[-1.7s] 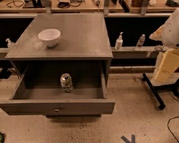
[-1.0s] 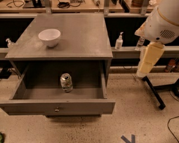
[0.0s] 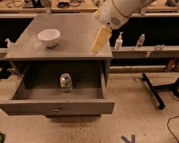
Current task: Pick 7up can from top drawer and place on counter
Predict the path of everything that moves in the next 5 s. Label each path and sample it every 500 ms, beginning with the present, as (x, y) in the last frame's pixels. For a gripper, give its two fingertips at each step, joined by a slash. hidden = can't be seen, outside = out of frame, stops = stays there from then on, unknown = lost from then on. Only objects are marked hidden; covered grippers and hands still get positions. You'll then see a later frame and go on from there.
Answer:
robot gripper with yellow fingers: (94, 53)/(93, 15) (87, 60)/(87, 23) (77, 69)/(79, 35) (68, 79)/(70, 47) (64, 87)/(67, 56) (62, 92)/(65, 62) (61, 95)/(63, 66) (60, 96)/(63, 68) (60, 95)/(63, 68) (61, 93)/(63, 68) (61, 93)/(63, 69)

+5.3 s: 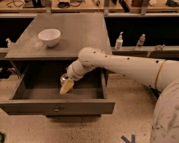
7up can: (67, 83) (66, 83) (65, 86) (63, 81) (62, 68) (64, 58) (66, 47) (72, 43) (77, 40) (77, 39) (78, 37)
robot gripper with yellow fingers: (62, 93)/(63, 70) (61, 92)/(62, 73) (62, 88)/(61, 78) (61, 83)/(60, 73) (60, 69)/(59, 59) (62, 58)/(61, 48) (64, 47)/(63, 38) (69, 43)/(68, 33) (74, 39)/(73, 29) (75, 38)/(74, 29) (75, 37)/(75, 28)

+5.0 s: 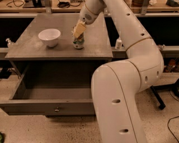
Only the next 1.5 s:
robot gripper with yellow fingers: (75, 37)/(75, 28) (74, 40)/(77, 22) (78, 38)/(80, 14) (83, 36)/(83, 10)

